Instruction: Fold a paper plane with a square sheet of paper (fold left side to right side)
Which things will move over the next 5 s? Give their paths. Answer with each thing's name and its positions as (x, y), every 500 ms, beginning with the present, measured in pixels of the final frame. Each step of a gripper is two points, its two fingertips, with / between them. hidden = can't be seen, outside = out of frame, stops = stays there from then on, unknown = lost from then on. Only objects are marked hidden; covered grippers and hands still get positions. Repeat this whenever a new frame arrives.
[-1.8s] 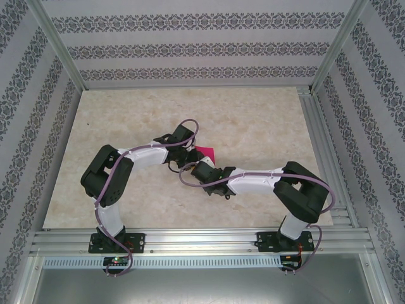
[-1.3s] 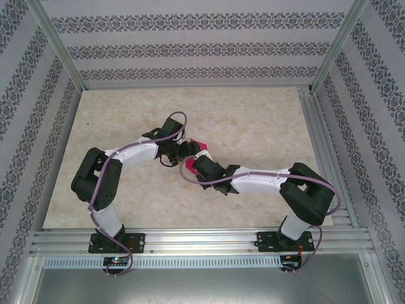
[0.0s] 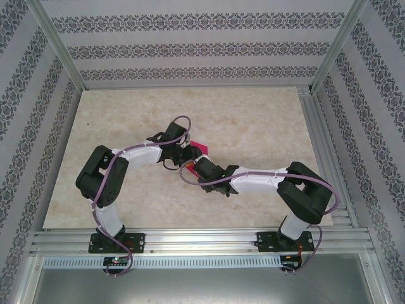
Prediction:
robot's left gripper: (193, 163)/(201, 159) (197, 163)/(205, 159) (201, 161)/(206, 157) (203, 158)/(205, 157) (204, 156)/(206, 155) (204, 156)/(206, 155) (204, 156)/(207, 153) (194, 142)/(205, 135) (187, 160)/(192, 156) (202, 165)/(206, 163) (204, 166)/(208, 164)
robot's right gripper: (204, 181)/(210, 177) (208, 187)/(220, 179) (210, 186)/(220, 178) (206, 184)/(215, 177) (207, 182)/(215, 175) (206, 178)/(213, 172) (208, 175)/(209, 175) (211, 178)/(211, 178) (216, 178)/(216, 178) stops

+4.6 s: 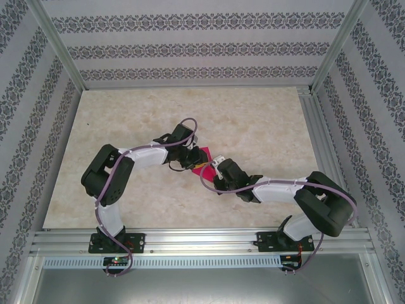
robot's right gripper: (215, 178)/(215, 178) (213, 180)/(216, 179) (219, 165)/(225, 164) (214, 160)/(218, 162) (211, 158)/(214, 159) (209, 161)/(212, 162) stops

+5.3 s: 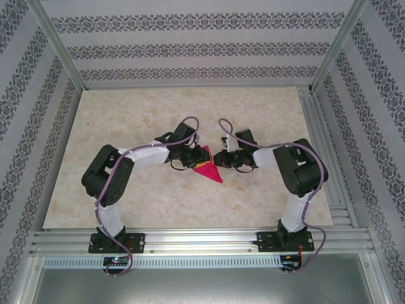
robot's right gripper: (212, 162)/(212, 163) (212, 162)/(212, 163) (211, 163)/(211, 163) (211, 163)/(212, 163) (211, 163)/(212, 163) (211, 163)/(212, 163) (211, 163)/(212, 163) (211, 163)/(212, 163) (211, 160)/(215, 161) (211, 170)/(214, 170) (204, 176)/(208, 176)

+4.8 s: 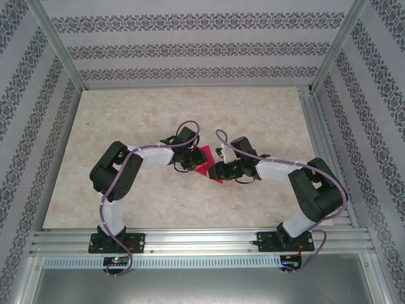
robot's left gripper: (201, 165)/(205, 162) (201, 165)/(206, 162) (201, 165)/(206, 161) (201, 165)/(206, 162) (201, 165)/(206, 162) (201, 165)/(206, 162) (201, 164)/(206, 161) (201, 164)/(206, 161) (201, 162)/(205, 159) (211, 163)/(212, 163) (210, 165)/(211, 164)
robot's right gripper: (207, 176)/(210, 176) (206, 176)/(210, 176) (209, 176)/(213, 176) (211, 174)/(216, 174) (212, 175)/(217, 174) (214, 174)/(219, 174) (214, 175)/(219, 175) stops

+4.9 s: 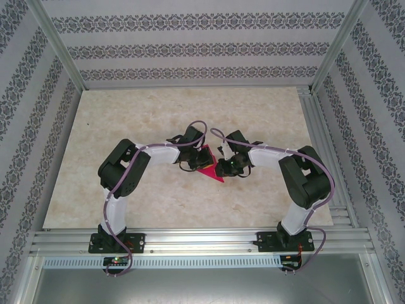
robot's left gripper: (211, 165)/(212, 164) (205, 162)/(206, 161) (192, 146)/(194, 145) (183, 141)/(185, 140) (208, 159)/(210, 158) stops
robot's right gripper: (217, 175)/(220, 175) (217, 175)/(220, 175) (217, 175)/(220, 175) (217, 175)/(220, 175) (217, 175)/(220, 175) (219, 172)/(222, 173) (213, 171)/(216, 171) (211, 171)/(212, 172) (217, 175)/(217, 175) (226, 179)/(227, 179) (217, 173)/(217, 173)

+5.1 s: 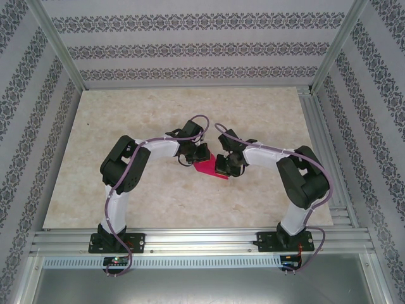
pink folded paper: (207, 161) (208, 162) (208, 162) (208, 163) (208, 163) (210, 163) (211, 163) (212, 163) (213, 163) (213, 152) (216, 126)
robot's left gripper: (206, 159)/(208, 159) (206, 159)/(208, 159) (207, 160)/(208, 159) (205, 160)/(207, 160) (191, 157)/(193, 156) (175, 155)/(179, 153) (174, 158)/(182, 154) (196, 162)/(203, 157) (206, 155)/(208, 153) (209, 144)/(210, 144) (212, 120)/(212, 120)
robot's right gripper: (218, 173)/(219, 173) (226, 173)/(226, 173) (233, 172)/(233, 173) (235, 173)/(235, 173) (235, 173)/(235, 173) (240, 171)/(244, 173) (234, 160)/(243, 162) (233, 155)/(243, 157) (236, 160)/(247, 164) (241, 144)/(253, 150) (227, 149)/(231, 148)

